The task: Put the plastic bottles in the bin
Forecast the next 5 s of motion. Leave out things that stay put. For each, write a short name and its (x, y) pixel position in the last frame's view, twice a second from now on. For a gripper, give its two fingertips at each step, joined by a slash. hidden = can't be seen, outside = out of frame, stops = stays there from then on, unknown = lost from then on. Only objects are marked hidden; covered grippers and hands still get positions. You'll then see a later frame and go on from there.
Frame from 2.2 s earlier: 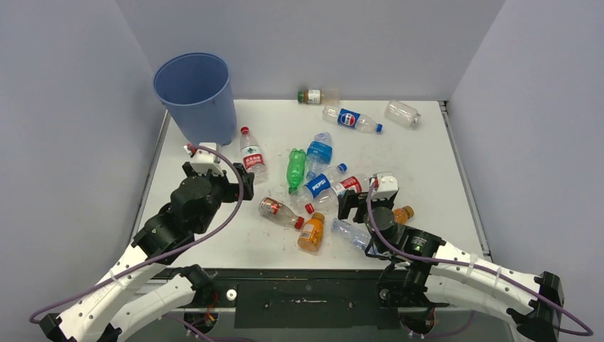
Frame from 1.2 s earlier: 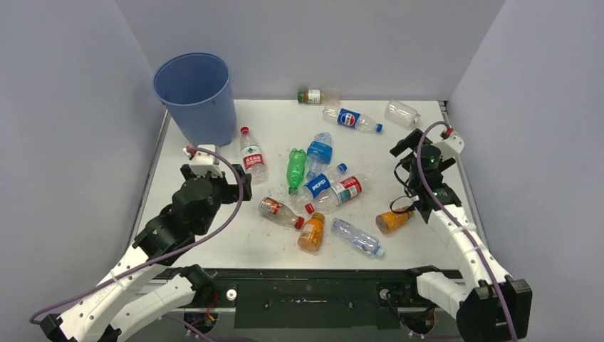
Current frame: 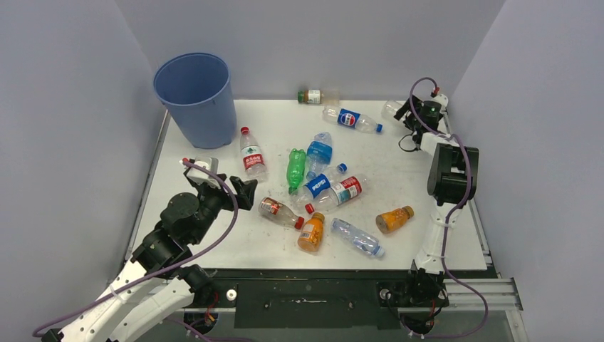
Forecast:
orange juice bottle: (394, 219) (394, 219) (394, 219) (394, 220) (394, 220) (394, 222) (391, 212) (374, 190) (312, 209) (297, 204) (297, 195)
robot's left gripper: (226, 174)/(256, 180) (230, 173)/(259, 180) (228, 172)/(257, 179) (224, 171)/(253, 175) (222, 171)/(251, 173) (222, 171)/(251, 173) (223, 171)/(253, 174) (225, 172)/(254, 175) (267, 156)/(287, 171) (271, 166)/(285, 186) (287, 170)/(298, 185)
robot's right gripper: (399, 112)/(417, 123) (394, 123)/(412, 134) (405, 119)/(423, 135) (402, 155)/(420, 177) (396, 201)/(415, 221) (388, 213)/(407, 234) (385, 215)/(398, 227) (369, 189)/(382, 194) (295, 227)/(304, 211) (291, 209)/(304, 193) (288, 207)/(301, 190)

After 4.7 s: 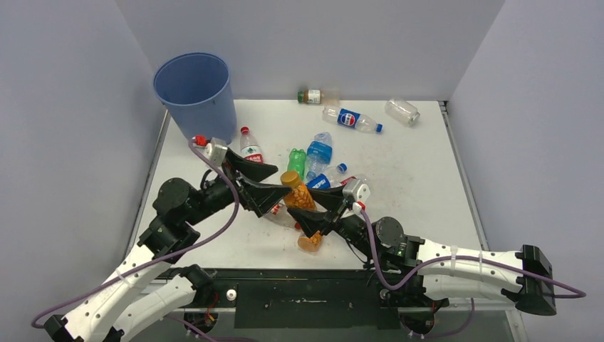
orange juice bottle: (298, 195) (296, 195) (297, 194) (236, 113) (205, 84) (193, 78) hidden hidden hidden hidden hidden
robot's left gripper: (278, 167)/(292, 186) (291, 172)/(300, 183) (296, 174)/(300, 180) (233, 104)/(246, 107) (186, 65)/(200, 61) (171, 62)/(184, 57) (177, 77)/(190, 72) (168, 71)/(185, 63) (223, 115)/(245, 114) (240, 165)/(262, 168) (237, 168)/(263, 172)
robot's right gripper: (289, 206)/(303, 190) (287, 206)/(300, 190) (283, 210)/(305, 185) (299, 206)/(321, 185) (322, 196)/(350, 189) (315, 205)/(344, 197) (323, 198)/(352, 192) (332, 190)/(362, 184) (357, 170)/(383, 176) (348, 189)/(371, 196) (334, 228)/(361, 223)

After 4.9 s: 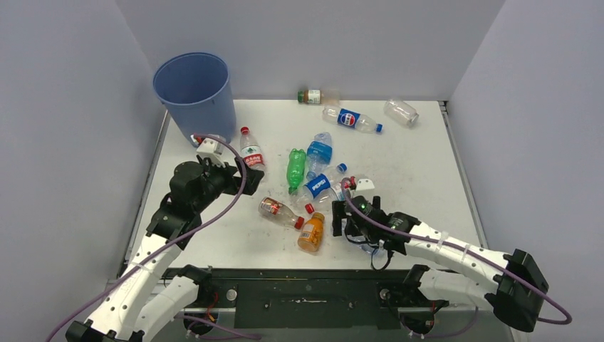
clear bluish water bottle: (358, 237) (357, 239) (356, 241) (353, 235) (340, 212) (317, 192) (310, 186) (307, 181) (304, 188) (299, 196) (296, 194)
robot's left gripper: (237, 168)/(263, 172) (238, 169)/(263, 173) (239, 170)/(264, 174) (239, 170)/(264, 175) (236, 168)/(259, 170) (272, 178)/(279, 189) (298, 182)/(310, 206) (304, 195)/(308, 202) (285, 183)/(291, 195) (288, 183)/(287, 192) (289, 183)/(288, 190)
robot's right gripper: (334, 224)/(361, 220) (340, 232)/(367, 226) (334, 236)/(361, 228) (336, 234)/(354, 229) (323, 196)/(341, 192) (306, 177)/(316, 174) (303, 171)/(308, 169) (303, 175)/(311, 172) (331, 173)/(350, 161) (312, 199)/(334, 185) (303, 209)/(318, 198)

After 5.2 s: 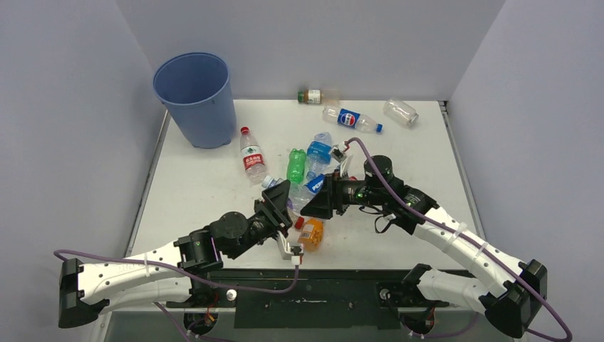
clear bluish water bottle: (296, 194) (305, 180) (345, 162) (344, 164) (337, 166) (338, 167) (340, 168) (342, 168) (329, 158) (294, 126) (219, 69)
robot's left gripper: (290, 183)/(288, 190) (286, 172)/(287, 193) (284, 158)/(309, 189) (303, 141)/(313, 150) (313, 133)/(318, 143) (322, 133)/(328, 142) (323, 133)/(331, 144) (325, 140)/(331, 147) (330, 143)/(333, 147) (265, 91)/(272, 94) (186, 29)/(199, 27)
robot's right gripper: (302, 210)/(310, 205) (311, 199)/(316, 196) (346, 188)/(353, 182) (344, 186)/(350, 180) (338, 187)/(344, 181) (337, 187)/(343, 181) (339, 189)/(344, 183) (340, 189)/(345, 182) (337, 189)/(342, 183) (342, 190)/(360, 174) (345, 186)/(369, 182)

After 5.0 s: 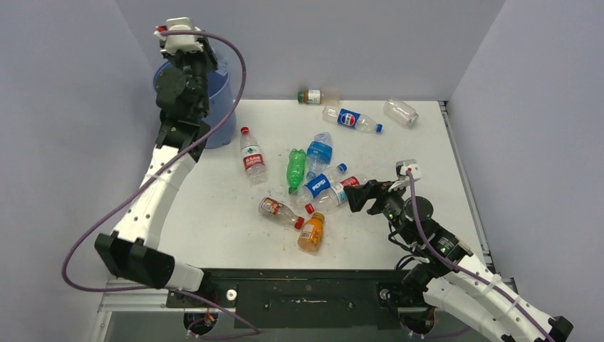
red-label water bottle: (338, 193) (338, 193) (338, 193) (338, 193) (338, 193) (338, 192) (337, 192) (336, 193) (346, 181) (345, 175) (347, 173)
robot's left gripper: (188, 32)/(201, 31) (196, 51)/(207, 50) (203, 65)/(225, 66) (208, 58)/(242, 60) (244, 154)/(270, 163) (254, 162)/(279, 172) (257, 163)/(283, 175) (258, 164)/(284, 176) (261, 166)/(287, 176) (301, 181)/(314, 199) (317, 204)/(323, 217)
robot's right gripper: (345, 186)/(370, 182) (354, 185)/(379, 182) (354, 186)/(380, 183) (354, 180)/(381, 180) (358, 179)/(381, 189) (348, 186)/(365, 199) (342, 179)/(356, 195) (343, 182)/(349, 190) (356, 171)/(361, 177) (353, 166)/(354, 167) (356, 164)/(357, 163)

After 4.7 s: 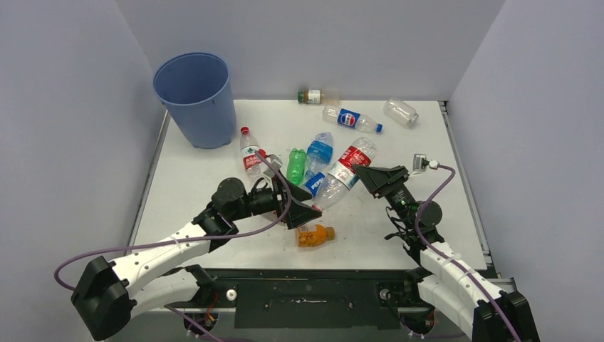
red-label water bottle: (346, 173) (348, 173) (344, 164) (324, 178) (315, 207) (316, 209) (317, 213) (322, 211) (327, 203) (327, 197) (327, 195)
robot's left gripper: (312, 195)/(321, 212) (320, 205)/(323, 213) (319, 207)/(321, 212) (275, 181)/(280, 191) (276, 202)/(272, 209) (280, 194)/(277, 200) (286, 203)/(283, 211) (287, 202)/(283, 215) (272, 170)/(295, 206) (303, 160)/(314, 175) (313, 163)/(317, 170)
robot's right gripper: (355, 164)/(355, 164) (356, 164)/(357, 163) (353, 169)/(357, 166) (371, 169)/(389, 155) (313, 179)/(331, 160) (316, 218)/(329, 193) (311, 232)/(323, 200) (312, 227)/(319, 209) (315, 209)/(324, 194) (312, 205)/(321, 189) (312, 204)/(321, 189)

